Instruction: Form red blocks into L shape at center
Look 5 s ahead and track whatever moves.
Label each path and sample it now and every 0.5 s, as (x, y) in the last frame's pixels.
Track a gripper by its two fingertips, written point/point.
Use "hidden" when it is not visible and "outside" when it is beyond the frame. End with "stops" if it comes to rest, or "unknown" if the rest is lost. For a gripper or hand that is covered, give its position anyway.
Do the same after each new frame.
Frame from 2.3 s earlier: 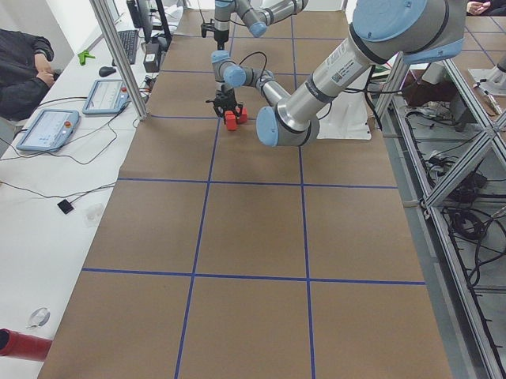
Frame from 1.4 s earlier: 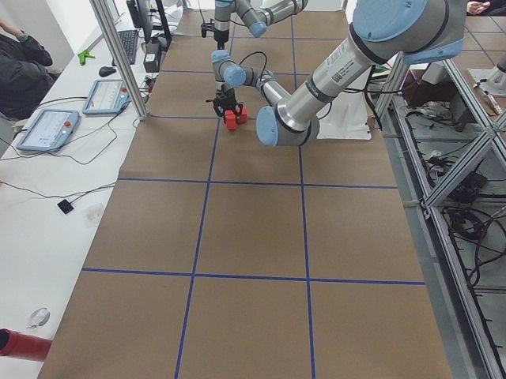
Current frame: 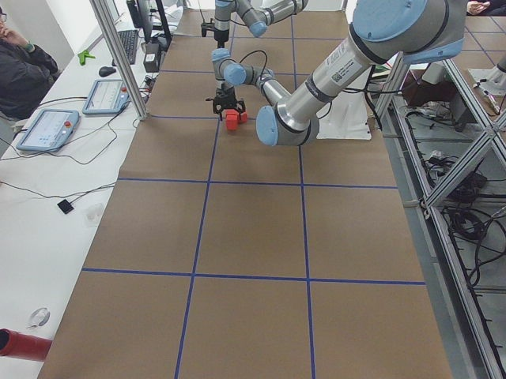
robot's left gripper: (240, 120)/(223, 121) (231, 117)/(214, 116) (210, 127)/(196, 120) (202, 164)/(196, 151) (194, 206)/(197, 189) (192, 253)/(200, 229) (200, 289)/(209, 261) (204, 286)/(212, 258) (208, 282)/(215, 254) (215, 280)/(220, 252) (216, 281)/(221, 252)
robot's right gripper: (220, 64)/(220, 55) (219, 62)/(219, 53) (221, 58)/(220, 49) (219, 52)/(220, 43) (214, 38)/(214, 29) (218, 21)/(218, 13) (227, 11)/(228, 5) (234, 9)/(235, 3) (239, 8)/(241, 2) stops

